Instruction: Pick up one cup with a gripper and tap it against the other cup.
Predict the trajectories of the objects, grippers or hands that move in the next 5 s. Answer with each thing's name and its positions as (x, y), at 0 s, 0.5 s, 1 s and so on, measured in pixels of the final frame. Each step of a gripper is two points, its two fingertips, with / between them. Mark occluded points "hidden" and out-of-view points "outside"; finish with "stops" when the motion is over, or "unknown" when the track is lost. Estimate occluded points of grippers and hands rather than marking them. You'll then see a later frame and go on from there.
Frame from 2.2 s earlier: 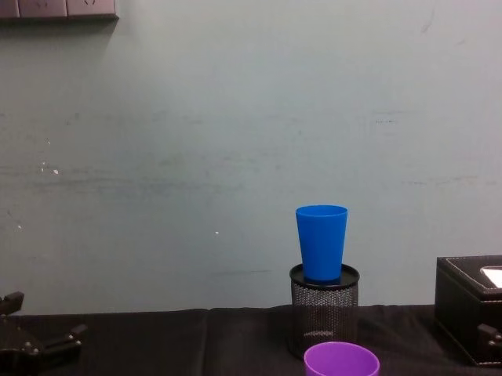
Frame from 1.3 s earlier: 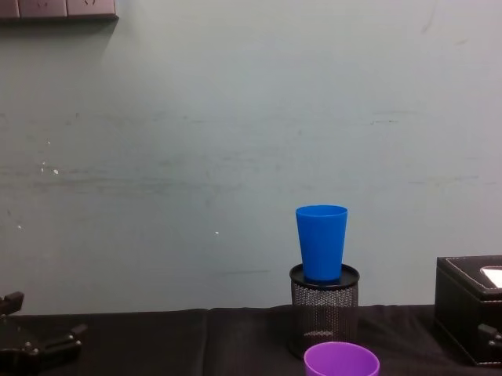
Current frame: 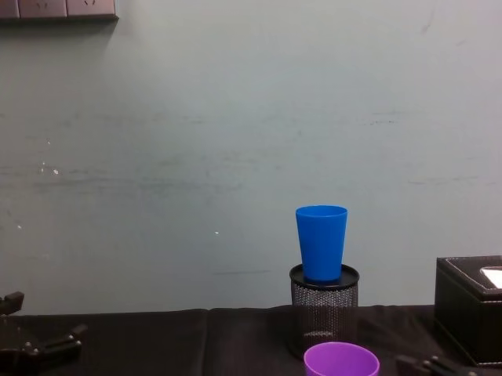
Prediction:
purple plastic cup: (342, 374) (338, 374) (335, 374) (339, 353) (350, 314) (353, 299) stops
robot's right gripper: outside/(395, 366) outside/(354, 355) outside/(337, 357) (307, 292)/(348, 276) (312, 273)/(354, 259) stops

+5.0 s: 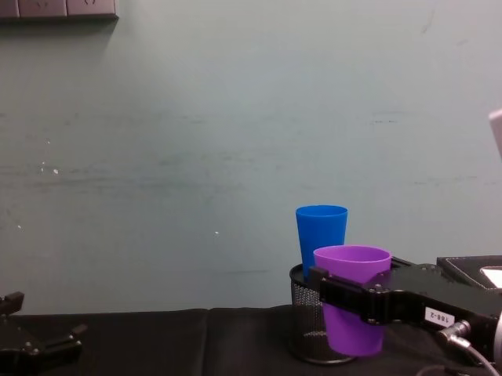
purple plastic cup: (353, 299) (353, 299) (353, 299) (353, 299) (352, 297) (349, 292) (348, 283) (348, 255) (337, 258) stops
robot's right gripper: (311, 276)/(353, 262) (311, 276)/(353, 262) (311, 276)/(353, 262) (311, 276)/(353, 262) (311, 276)/(353, 262) (311, 276)/(353, 261) (311, 255)/(351, 246) (314, 232)/(352, 227) (304, 235)/(342, 232) stops

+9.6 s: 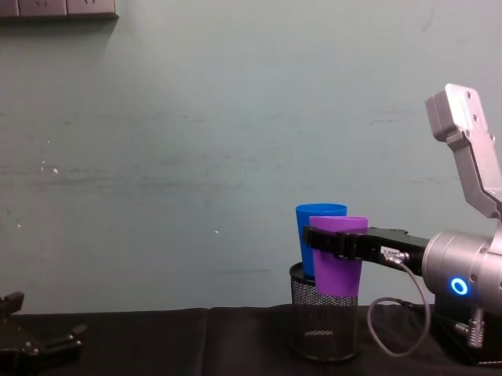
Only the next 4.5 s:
purple plastic cup: (338, 255) (338, 255) (338, 255) (338, 255) (338, 255) (340, 259) (345, 303) (347, 361) (350, 374) (352, 374)
robot's right gripper: (305, 233)/(343, 231) (305, 233)/(343, 231) (305, 233)/(343, 231) (305, 233)/(343, 231) (305, 233)/(343, 230) (305, 233)/(343, 230) (311, 274)/(352, 265) (307, 366)/(350, 350) (314, 329)/(378, 310) (463, 316)/outside

